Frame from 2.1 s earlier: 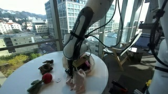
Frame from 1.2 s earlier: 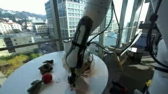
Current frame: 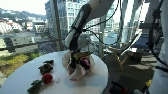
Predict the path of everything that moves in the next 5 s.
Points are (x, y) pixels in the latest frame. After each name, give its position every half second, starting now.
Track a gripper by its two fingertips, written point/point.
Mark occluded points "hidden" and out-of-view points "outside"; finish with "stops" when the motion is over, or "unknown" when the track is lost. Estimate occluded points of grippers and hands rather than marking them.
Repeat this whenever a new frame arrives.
pale pink cloth: (76, 71) (78, 58) (79, 56) (79, 58) (80, 60) stops
gripper: (77, 71)/(76, 72) (79, 55)/(78, 56) (80, 54)/(79, 54) (82, 57)/(81, 58) (81, 60)/(80, 60) (82, 60)/(79, 60) (81, 57)/(74, 57) (80, 55)/(72, 56) (80, 54)/(74, 58) (80, 59)/(77, 61) (78, 61)/(77, 61)

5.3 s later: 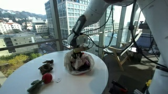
gripper: (78, 61)/(77, 61) (80, 60)/(75, 62) (80, 57)/(73, 59) (80, 52)/(73, 55) (72, 49)/(65, 52) (70, 50)/(62, 53) (66, 56)/(57, 59) (64, 65)/(56, 69) (71, 68)/(63, 72) (74, 70)/(67, 74) (74, 71)/(69, 74)

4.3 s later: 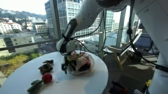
pale pink cloth: (80, 61) (80, 62) (79, 62) (77, 62) (73, 61) (70, 59) (66, 61) (65, 66) (65, 67) stops
translucent plastic bag with clothes: (80, 63) (80, 63) (79, 63) (78, 63) (76, 63) (72, 62) (68, 63) (67, 65) (66, 66) stops
gripper: (74, 70)/(67, 74) (74, 71)/(68, 74) (72, 72)/(70, 73) (67, 73)/(67, 73) (61, 68)/(60, 68) (57, 58)/(57, 58) (56, 60)/(55, 60) (57, 70)/(57, 69) (60, 67)/(54, 66) (65, 59)/(55, 59) (70, 56)/(60, 58)

